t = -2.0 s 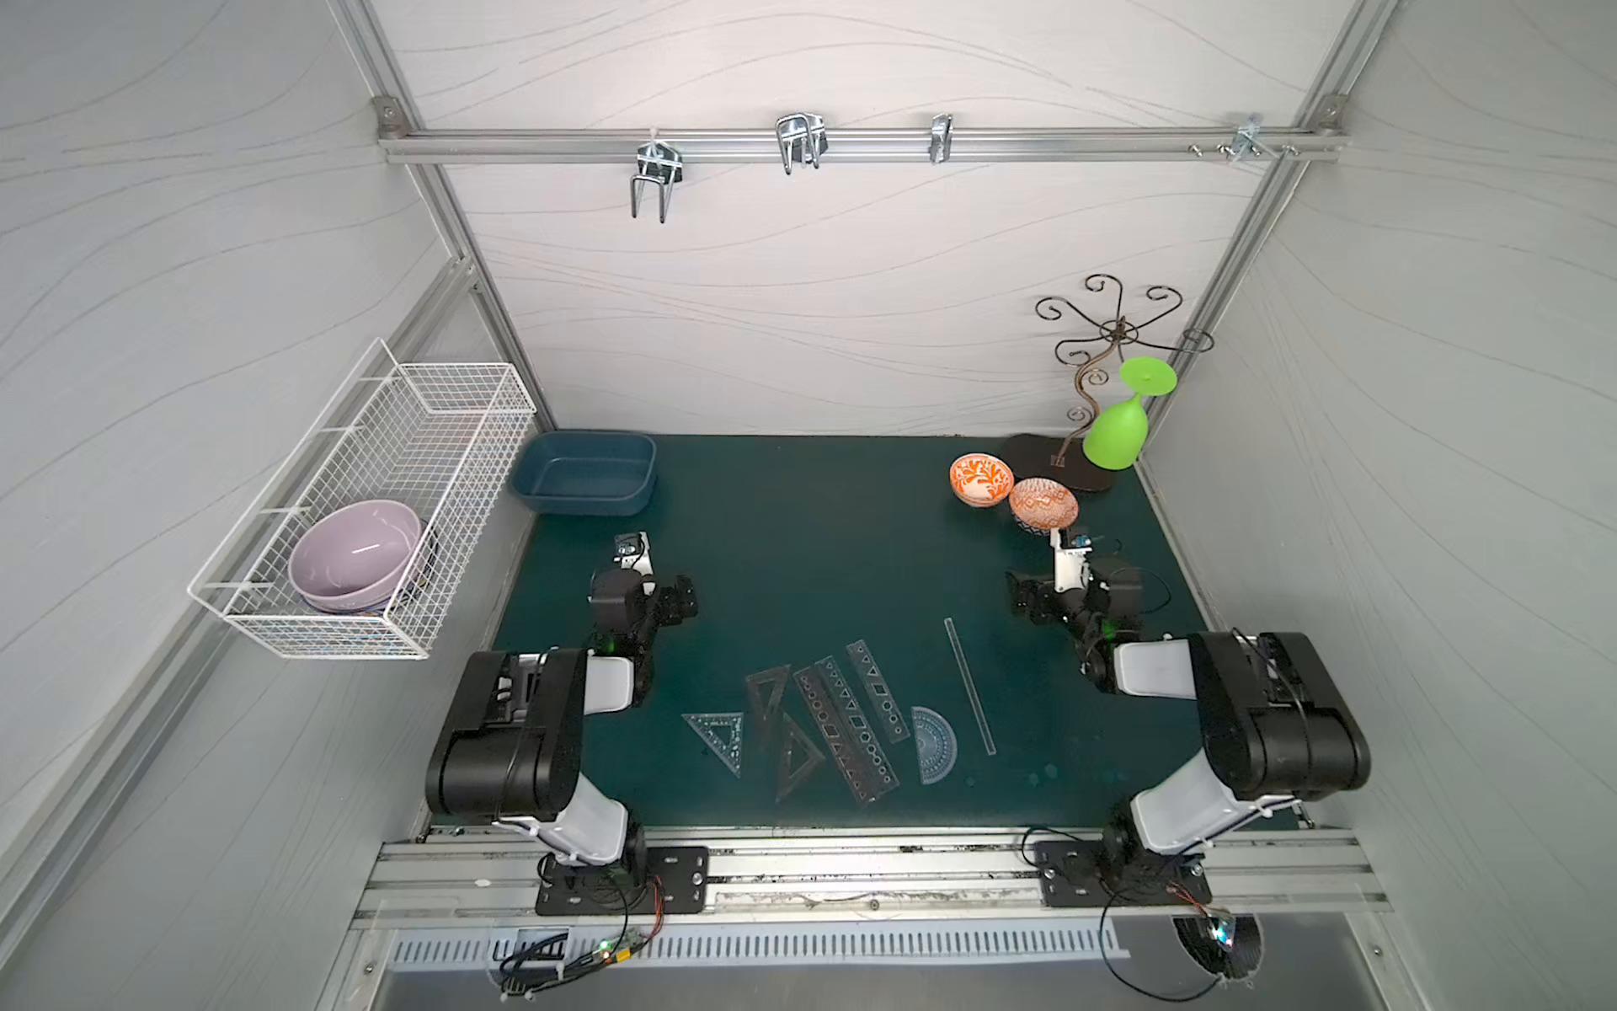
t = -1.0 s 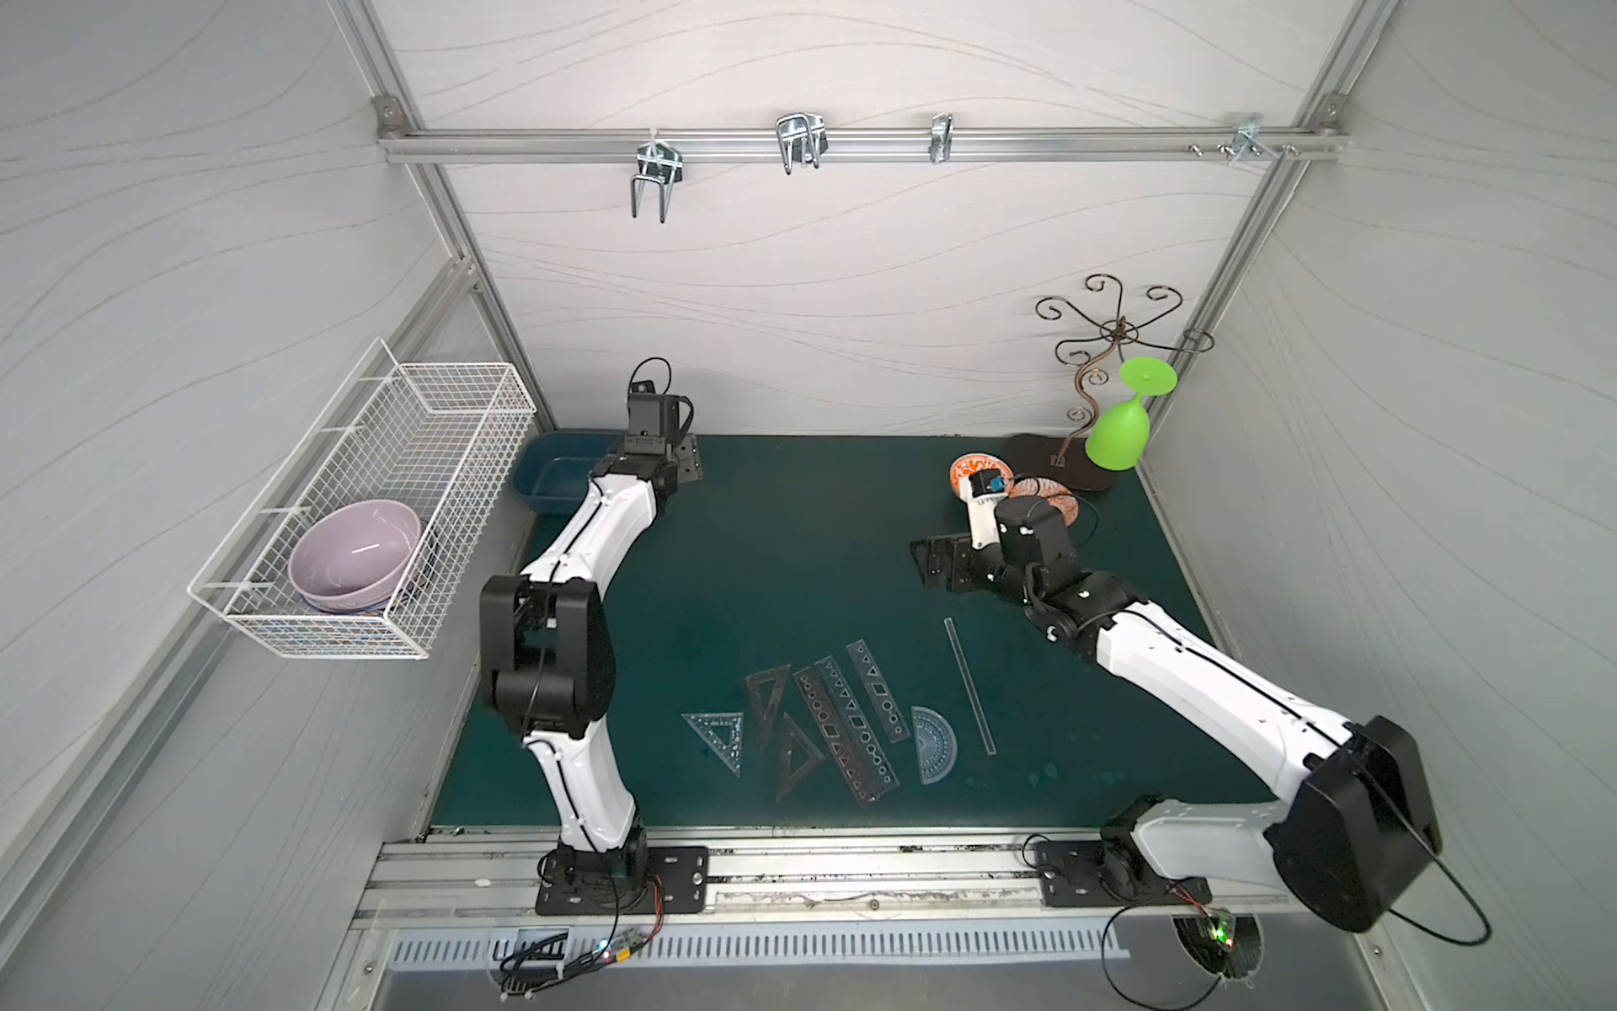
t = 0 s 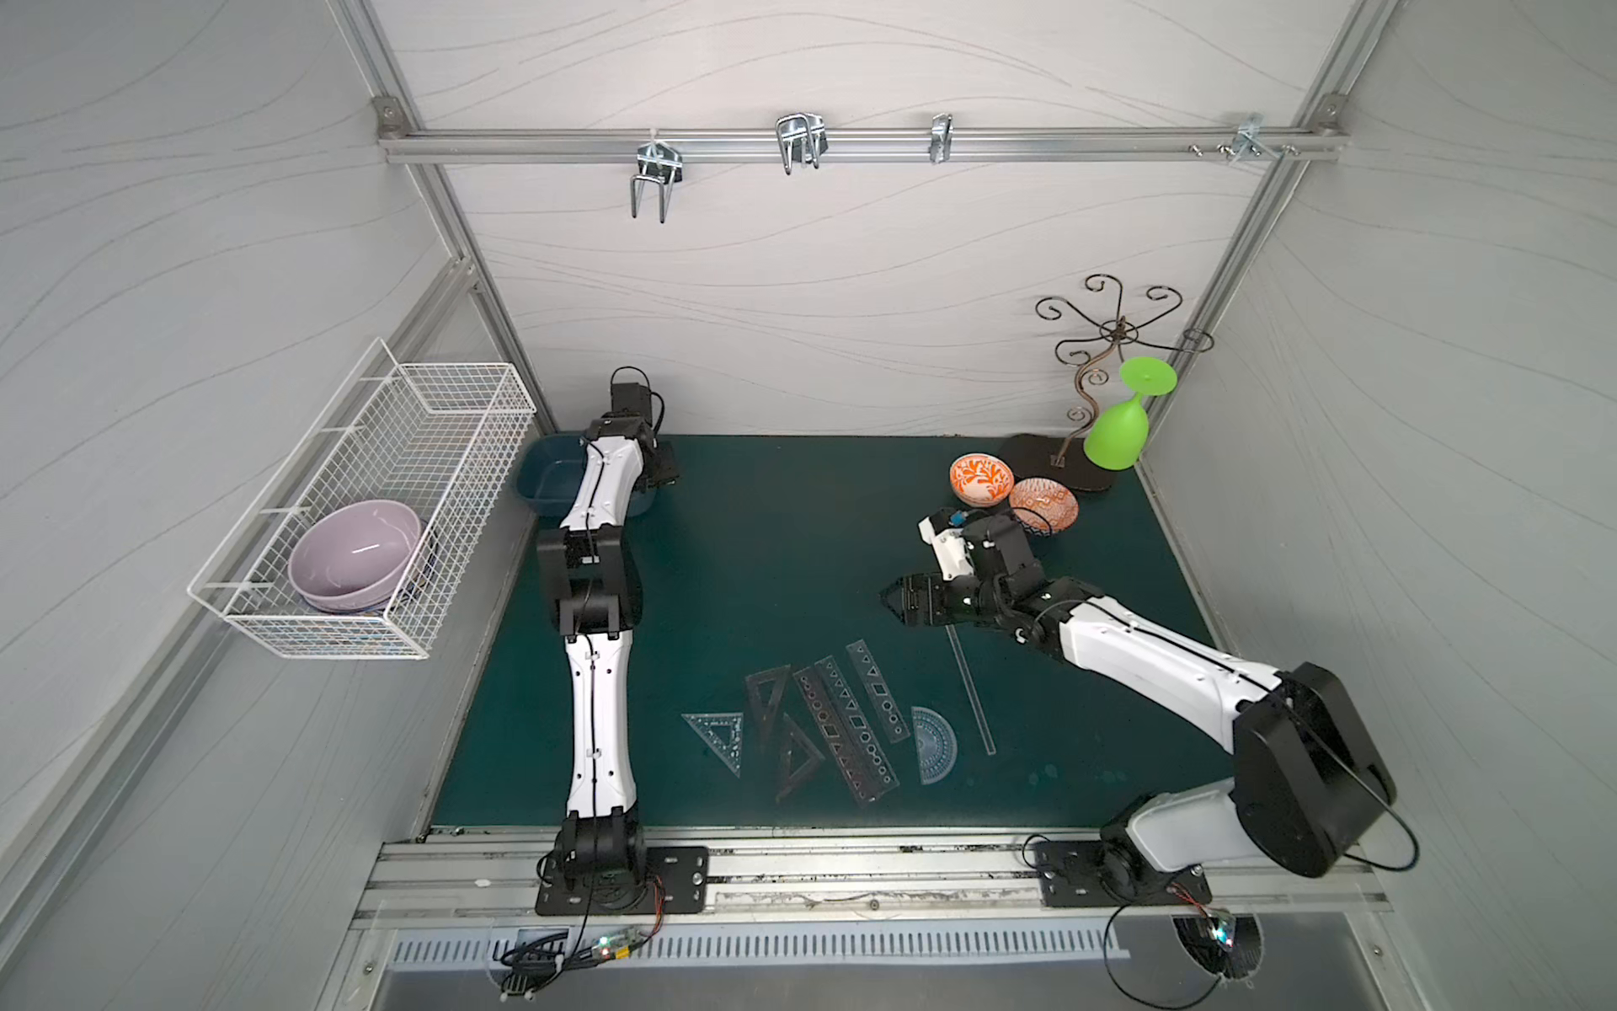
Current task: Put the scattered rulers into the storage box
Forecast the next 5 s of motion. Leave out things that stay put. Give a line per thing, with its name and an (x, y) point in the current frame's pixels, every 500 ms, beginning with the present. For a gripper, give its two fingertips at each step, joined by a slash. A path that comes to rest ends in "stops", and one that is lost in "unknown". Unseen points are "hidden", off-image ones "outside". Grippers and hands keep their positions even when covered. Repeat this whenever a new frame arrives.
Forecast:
blue storage box: (589, 473) (602, 481) (643, 496) (717, 518) (791, 540) (804, 541) (807, 539) (824, 539) (834, 543) stops
left gripper: (667, 485)/(654, 480) (682, 485)/(669, 484) (724, 495)/(711, 495) (797, 515)/(784, 515) (869, 536)/(857, 536) (829, 539)/(825, 531) (770, 541)/(777, 523) (770, 541)/(779, 524) (778, 543)/(783, 526) (768, 568)/(768, 544) (775, 630)/(775, 603)
right gripper: (894, 614)/(882, 594) (898, 611)/(885, 591) (906, 607)/(893, 587) (919, 603)/(905, 582) (933, 600)/(918, 577) (907, 574)/(896, 553) (875, 545)/(868, 527) (866, 546)/(864, 528) (872, 554)/(874, 536) (930, 581)/(928, 557) (961, 667)/(958, 648)

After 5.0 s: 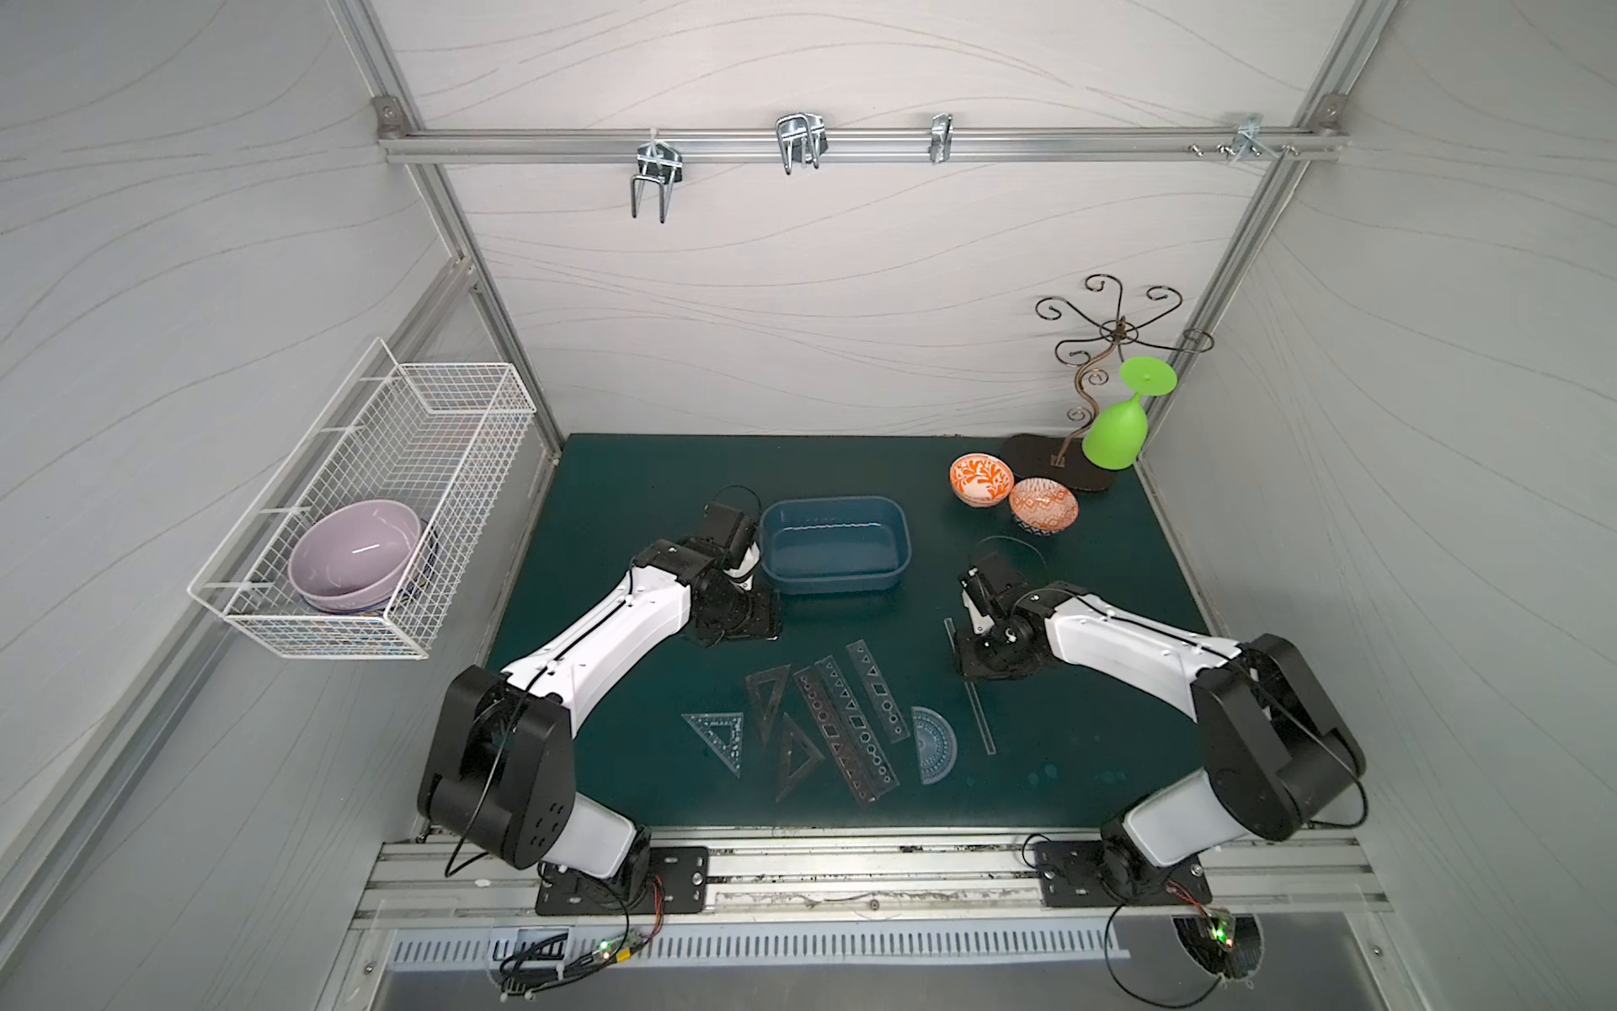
thin clear straight ruler: (970, 685) (975, 685) (978, 667) (899, 522) (840, 506) (836, 541) (835, 544) (832, 538) stops
left gripper: (776, 634)/(776, 607) (781, 634)/(778, 607) (778, 634)/(776, 607) (774, 612)/(766, 588) (758, 597)/(747, 575) (753, 594)/(740, 571) (752, 594)/(740, 571) (750, 594)/(740, 571) (750, 594)/(740, 571) (753, 595)/(743, 573) (770, 585)/(762, 567)
right gripper: (963, 672)/(960, 655) (968, 682)/(968, 667) (975, 670)/(975, 657) (902, 532)/(897, 520) (847, 517)/(843, 507) (838, 552)/(835, 541) (834, 558)/(832, 546) (829, 554)/(830, 541) (824, 551)/(826, 536) (832, 540)/(835, 527) (870, 600)/(858, 580)

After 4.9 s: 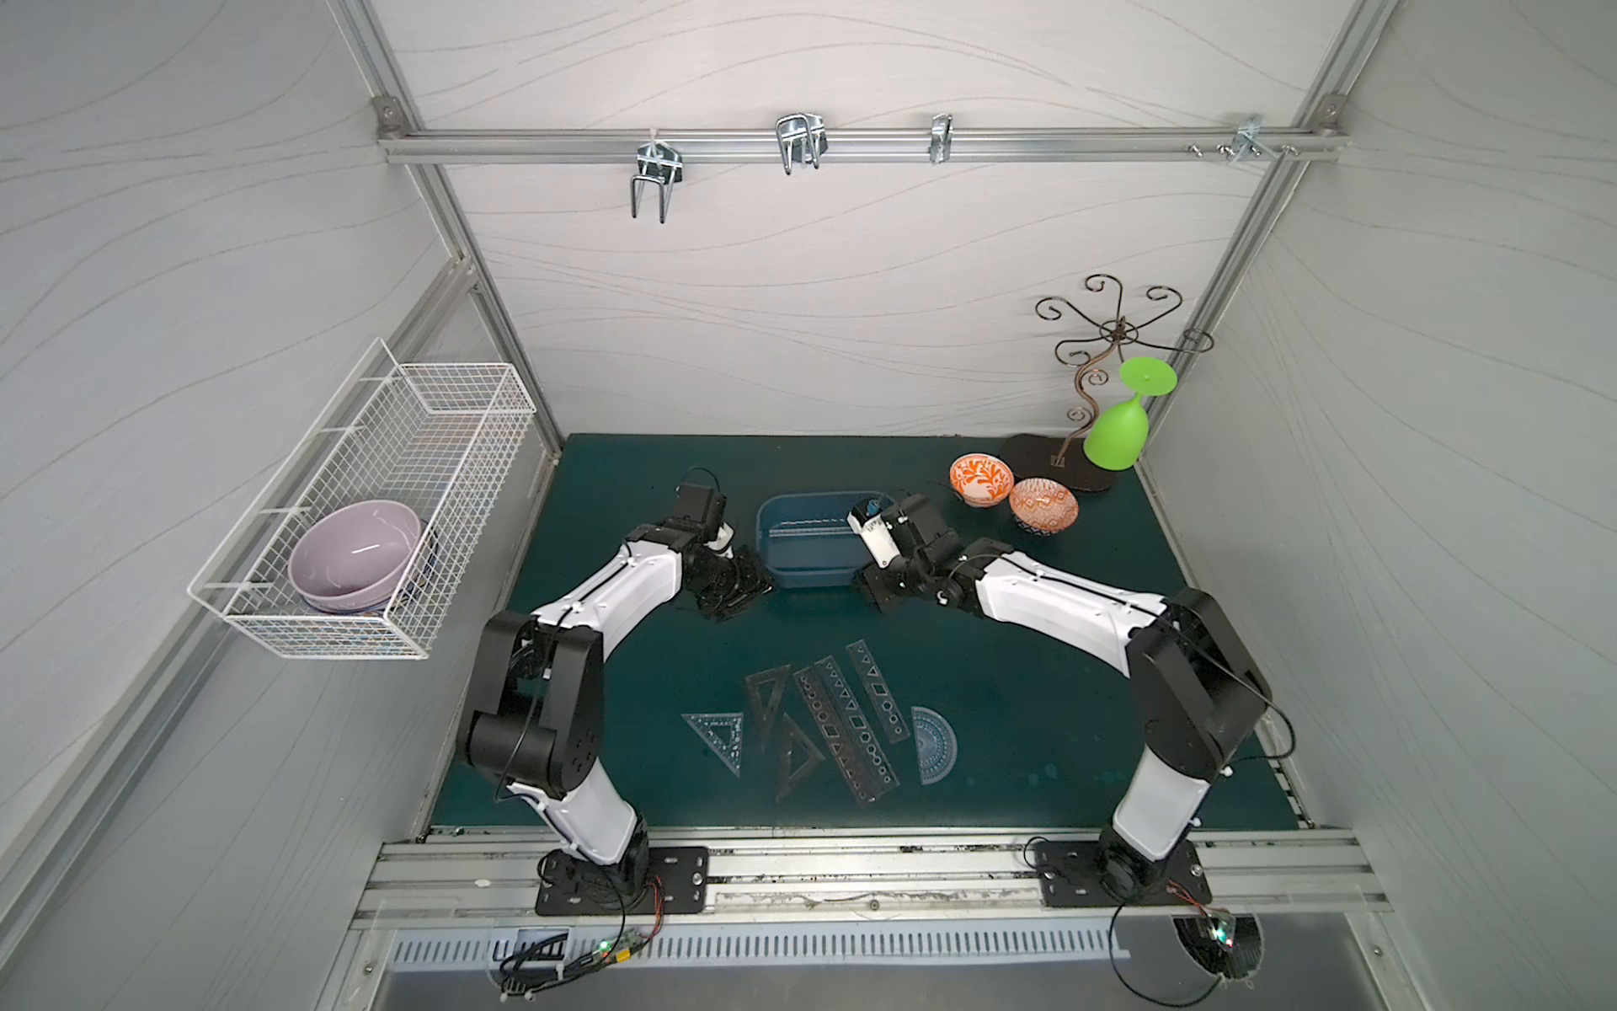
left gripper: (768, 589)/(760, 571) (781, 559)/(773, 541) (786, 560)/(778, 544) (796, 600)/(786, 580) (796, 619)/(786, 599) (794, 619)/(784, 599) (793, 619)/(783, 599) (794, 619)/(784, 599) (800, 619)/(790, 599) (811, 627)/(803, 609) (838, 635)/(838, 622)
right gripper: (869, 602)/(857, 581) (877, 589)/(869, 569) (877, 604)/(868, 583) (880, 670)/(865, 650) (887, 710)/(869, 693) (891, 695)/(875, 682) (886, 679)/(872, 667) stops

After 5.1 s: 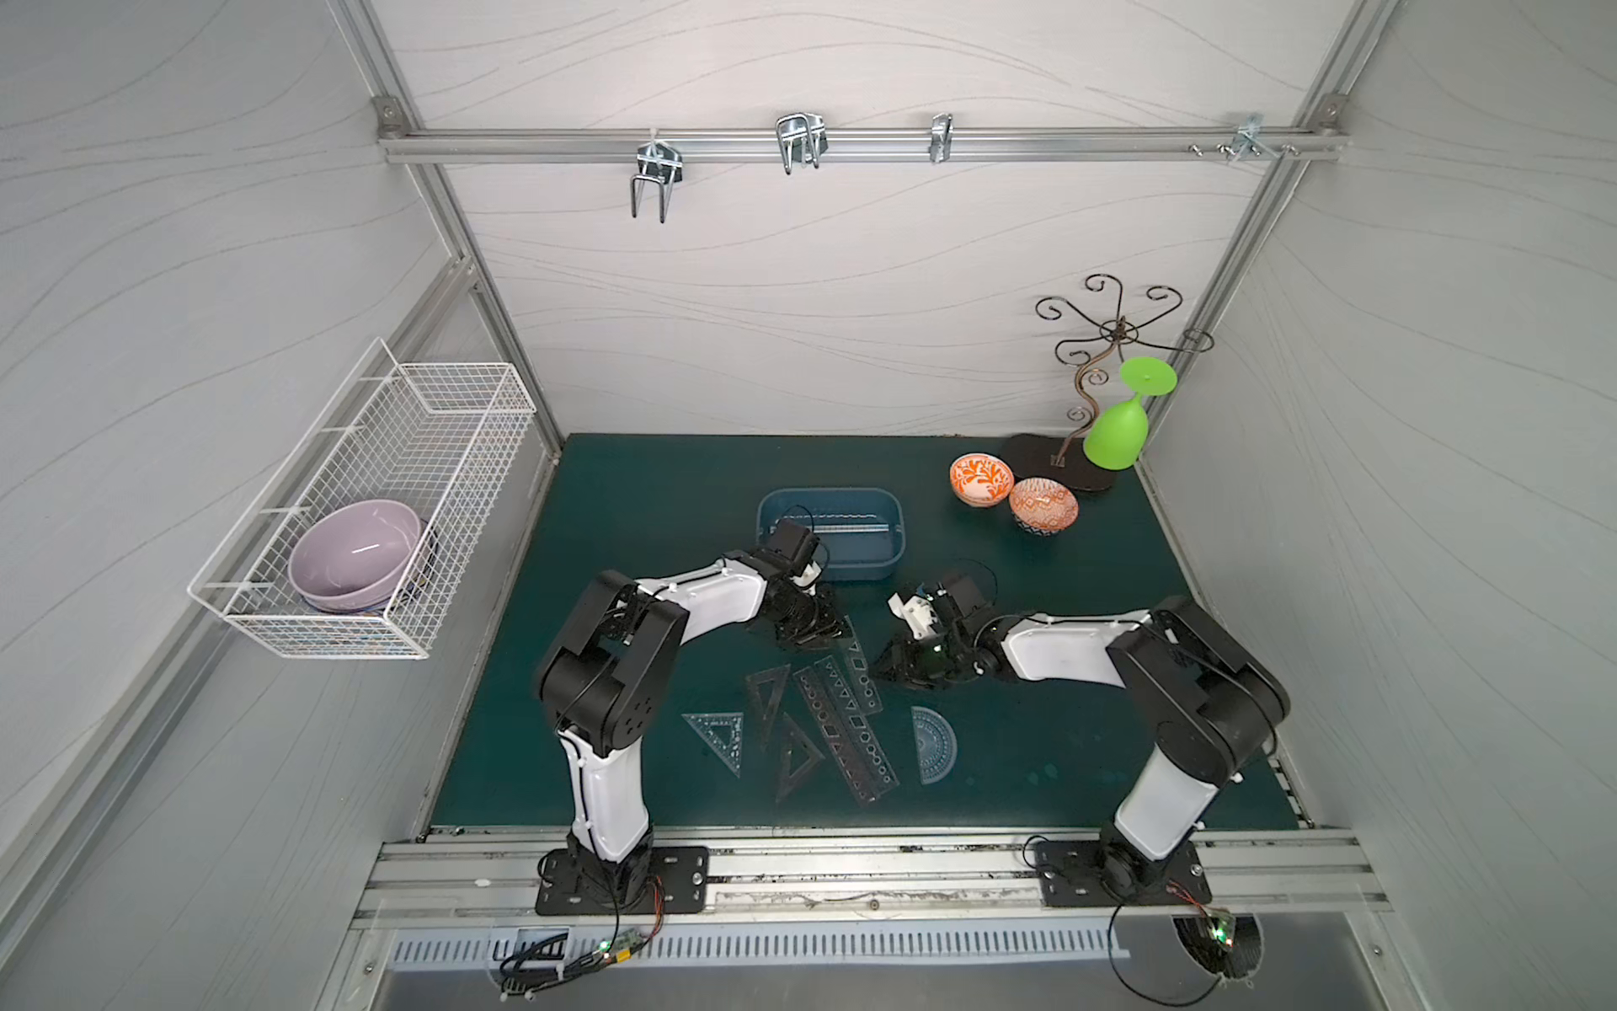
short clear stencil ruler: (859, 665) (864, 665) (864, 664) (864, 663) (864, 662) (864, 662) (863, 662) (862, 662) (883, 597) (879, 568) (877, 564)
left gripper: (844, 637)/(846, 624) (859, 634)/(862, 624) (858, 637)/(862, 627) (857, 640)/(862, 630) (856, 644)/(861, 633) (854, 650)/(859, 637) (857, 650)/(862, 637) (857, 650)/(862, 637) (846, 612)/(857, 588) (862, 596)/(871, 571) (870, 591)/(874, 579)
right gripper: (874, 677)/(872, 667) (894, 675)/(892, 662) (893, 670)/(891, 658) (893, 665)/(890, 654) (889, 664)/(886, 654) (882, 667)/(879, 657) (870, 672)/(868, 661) (864, 670)/(864, 660) (889, 607)/(887, 599) (886, 578)/(884, 570) (884, 575)/(882, 565)

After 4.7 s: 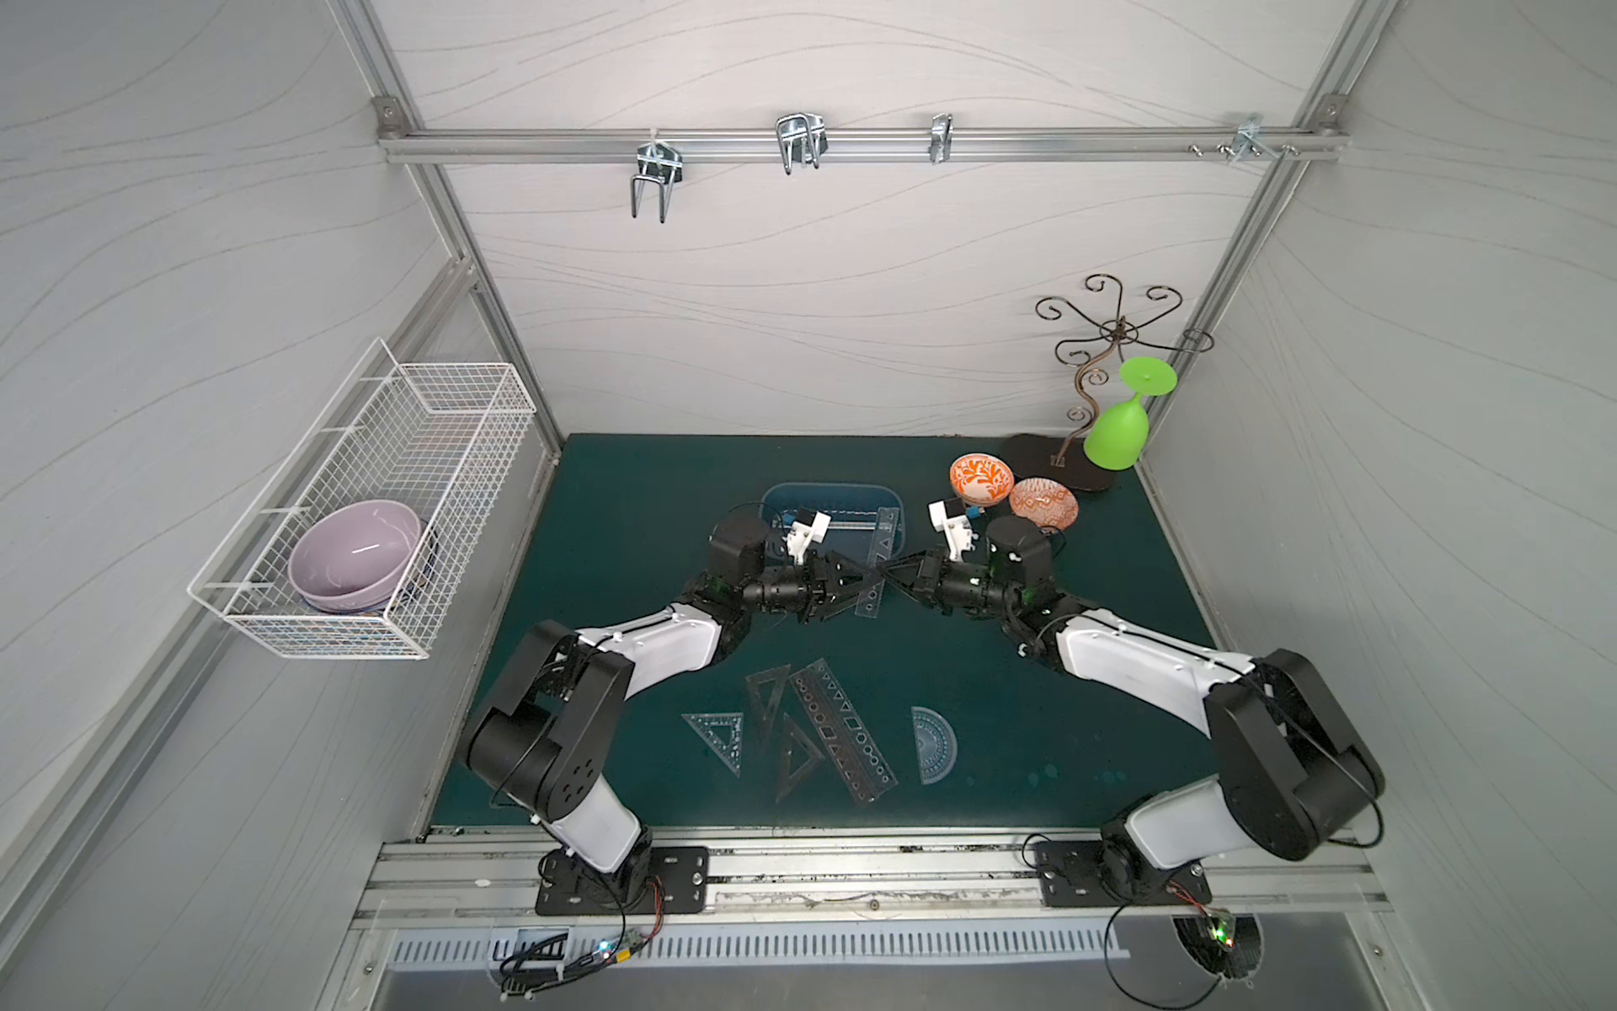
short clear stencil ruler: (877, 564) (877, 564) (866, 576) (862, 585) (862, 578) (864, 508) (835, 499) (810, 516) (815, 530) stops
left gripper: (872, 591)/(877, 571) (869, 591)/(872, 584) (856, 604)/(859, 596) (854, 609)/(857, 601) (848, 611)/(850, 598) (784, 598)/(782, 574) (767, 597)/(764, 571) (765, 599)/(763, 574) (765, 599)/(763, 574) (797, 626)/(793, 603) (836, 660)/(831, 639)
right gripper: (884, 574)/(882, 566) (884, 576)/(882, 564) (905, 534)/(901, 515) (891, 546)/(884, 528) (885, 543)/(881, 531) (890, 486)/(888, 476) (856, 484)/(854, 474) (827, 497)/(823, 483) (854, 491)/(847, 470) (894, 611)/(885, 586) (937, 761)/(927, 733)

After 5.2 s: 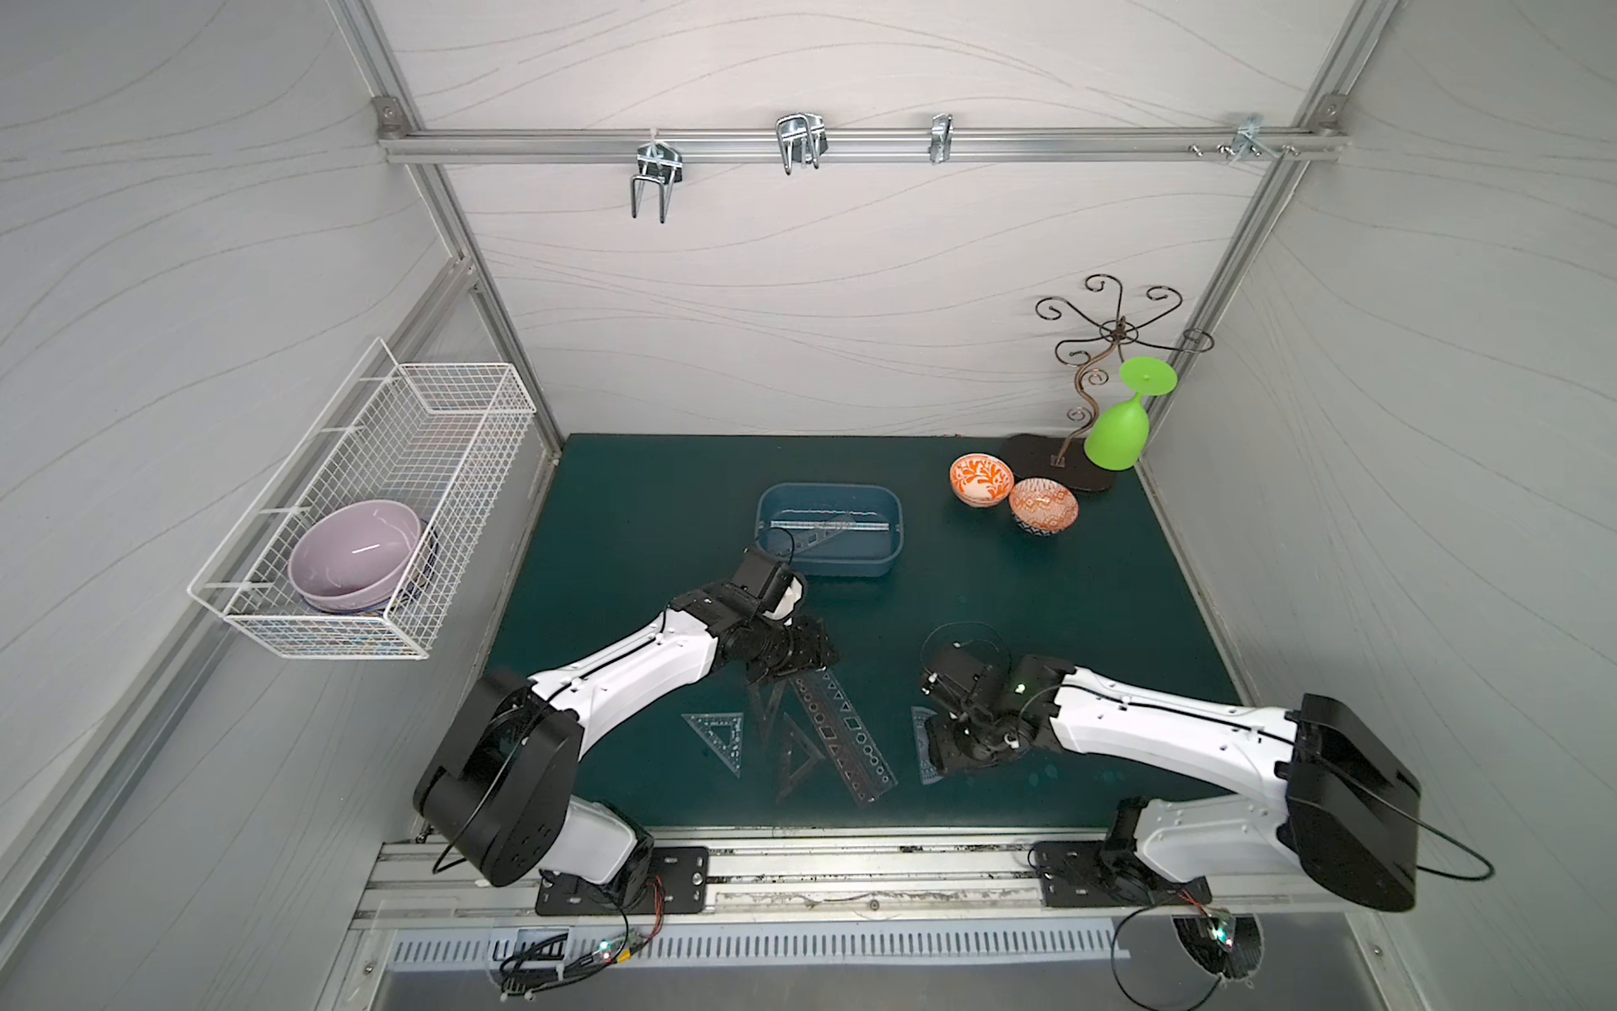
clear protractor: (932, 743) (932, 743) (932, 741) (925, 716) (915, 689) stops
left gripper: (836, 662)/(831, 645) (841, 670)/(839, 655) (841, 670)/(839, 655) (841, 670)/(839, 655) (841, 670)/(839, 655) (844, 672)/(841, 657) (856, 665)/(851, 650) (871, 677)/(866, 661) (874, 677)/(869, 662) (883, 679)/(880, 665) (902, 682)/(902, 670)
right gripper: (940, 768)/(930, 741) (968, 804)/(955, 771) (955, 784)/(942, 753) (944, 755)/(933, 726) (933, 725)/(923, 699) (935, 693)/(930, 675) (923, 683)/(918, 670) (929, 671)/(924, 658) (923, 677)/(918, 664) (922, 672)/(916, 658) (932, 660)/(925, 645)

